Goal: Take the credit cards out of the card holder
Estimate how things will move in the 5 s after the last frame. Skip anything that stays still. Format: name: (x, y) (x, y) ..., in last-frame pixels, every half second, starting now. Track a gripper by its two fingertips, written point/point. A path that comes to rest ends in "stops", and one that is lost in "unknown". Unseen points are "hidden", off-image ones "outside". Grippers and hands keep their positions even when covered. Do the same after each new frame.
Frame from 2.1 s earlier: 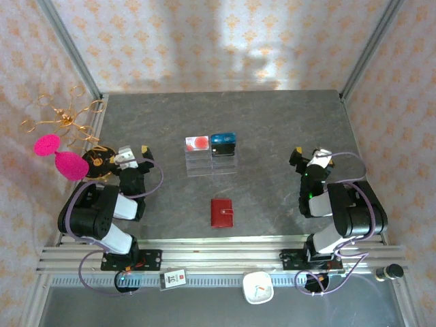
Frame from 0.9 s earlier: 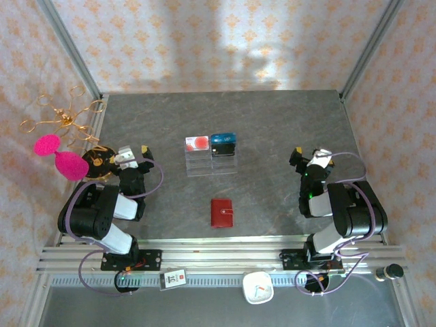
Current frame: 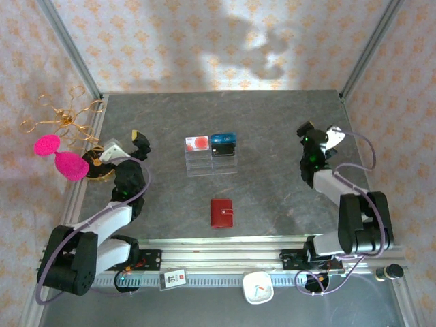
robot's left gripper: (112, 146)/(133, 132) (135, 138)/(150, 127) (181, 151)/(193, 146) (206, 202)/(218, 203) (206, 211)/(217, 212) (215, 215)/(224, 215) (214, 217)/(221, 217) (217, 212)/(217, 212) (216, 206)/(216, 206) (212, 205)/(212, 205) (213, 203)/(213, 203)
robot's right gripper: (311, 126)/(327, 143) (283, 133)/(297, 147) (256, 155)/(269, 162) (234, 197)/(239, 198) (233, 211)/(237, 211) (230, 212)/(232, 212) (229, 211)/(230, 211) (224, 206)/(234, 207) (216, 198)/(230, 196) (225, 200)/(229, 199) (227, 198)/(233, 197)

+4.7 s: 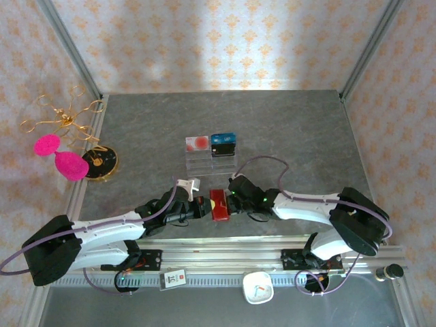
red card holder: (219, 205) (220, 204) (219, 202) (217, 201) (213, 201) (208, 204) (206, 204) (210, 205) stops
robot's left gripper: (213, 203)/(213, 203) (213, 203)/(213, 203) (214, 200)/(214, 200) (213, 199)/(213, 199) (207, 201)/(207, 201) (191, 194)/(201, 190) (188, 197)/(199, 194) (196, 201)/(204, 200) (201, 199)/(208, 198) (196, 193)/(205, 192) (188, 202)/(198, 200)
robot's right gripper: (229, 202)/(229, 202) (223, 195)/(231, 194) (218, 197)/(226, 196) (222, 197)/(222, 197) (235, 199)/(235, 199) (224, 197)/(224, 197) (228, 195)/(228, 195) (245, 202)/(247, 202) (234, 188)/(242, 188) (228, 207)/(229, 207) (228, 206)/(229, 206)

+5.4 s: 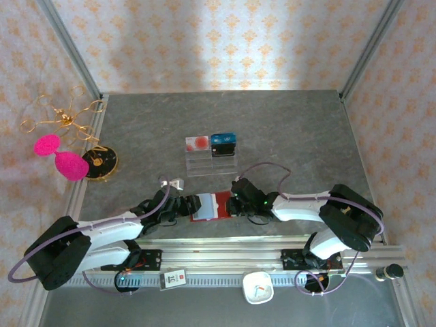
robot's left gripper: (189, 203)/(199, 200) (195, 200)/(200, 198) (197, 201)/(197, 201) (198, 201)/(198, 201) (199, 202)/(199, 202) (199, 202)/(199, 202) (200, 202)/(200, 202) (202, 203)/(202, 203) (202, 203)/(202, 203) (191, 202)/(197, 200) (199, 201)/(203, 201)
robot's right gripper: (228, 206)/(229, 206) (228, 206)/(229, 206) (228, 206)/(230, 206) (205, 206)/(218, 202) (203, 210)/(217, 205) (221, 203)/(236, 202) (216, 191)/(227, 190) (210, 206)/(222, 203) (228, 204)/(240, 203) (238, 202)/(251, 203) (240, 191)/(247, 192)

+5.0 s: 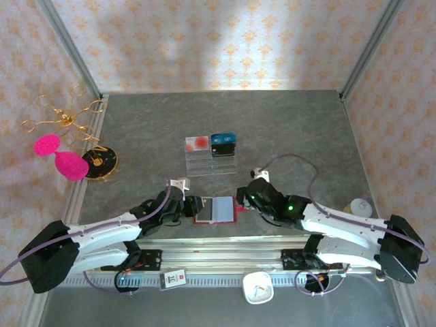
black credit card: (204, 210) (204, 210) (204, 210) (206, 209) (210, 208) (221, 203) (219, 186) (221, 180) (225, 182) (217, 186) (208, 190)
robot's left gripper: (199, 201)/(202, 201) (199, 201)/(199, 201) (198, 204)/(199, 204) (201, 203)/(201, 203) (201, 204)/(201, 204) (201, 201)/(201, 201) (202, 195)/(210, 195) (189, 189)/(202, 189) (195, 192)/(203, 193) (199, 186)/(201, 190) (199, 186)/(200, 189)
robot's right gripper: (239, 191)/(246, 192) (213, 203)/(216, 203) (212, 205)/(216, 205) (212, 206)/(213, 206) (218, 204)/(218, 204) (226, 199)/(226, 199) (223, 191)/(223, 191) (234, 151)/(234, 151) (229, 177)/(229, 177) (215, 185)/(215, 185) (212, 185)/(212, 185)

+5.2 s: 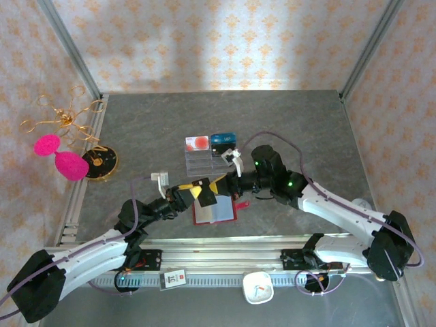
black credit card: (205, 192) (203, 192) (197, 189) (194, 190) (194, 190) (193, 183) (194, 181) (198, 174) (205, 162) (213, 150) (215, 151)
robot's left gripper: (200, 186)/(200, 188) (199, 186)/(199, 186) (192, 184)/(192, 184) (189, 185)/(189, 185) (190, 185)/(190, 185) (188, 179)/(188, 179) (188, 176)/(188, 176) (192, 172)/(192, 172) (180, 172)/(186, 176) (176, 176)/(186, 177) (178, 173)/(191, 172)
robot's right gripper: (211, 186)/(211, 186) (216, 176)/(220, 174) (248, 170)/(250, 170) (241, 169)/(243, 169) (230, 174)/(232, 174) (225, 160)/(232, 160) (206, 179)/(210, 175) (201, 178)/(202, 177) (212, 150)/(212, 150) (216, 148)/(216, 148) (219, 147)/(219, 147)

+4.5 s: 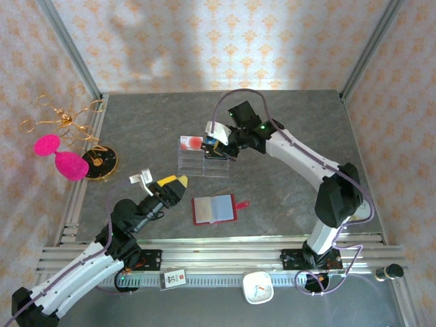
robot's left gripper: (176, 176)/(186, 177) (178, 173)/(191, 172) (177, 170)/(190, 169) (179, 171)/(191, 170) (176, 173)/(187, 170) (171, 184)/(184, 178) (170, 188)/(183, 182) (180, 196)/(186, 194) (200, 203)/(200, 203) (223, 205)/(224, 205) (205, 190)/(206, 190)
robot's right gripper: (216, 148)/(216, 148) (219, 147)/(219, 147) (220, 147)/(220, 147) (220, 148)/(221, 142) (213, 140)/(219, 134) (202, 207)/(209, 202) (199, 213)/(203, 208) (206, 206)/(206, 206) (209, 205)/(209, 205) (225, 189)/(231, 187) (218, 195)/(224, 194)

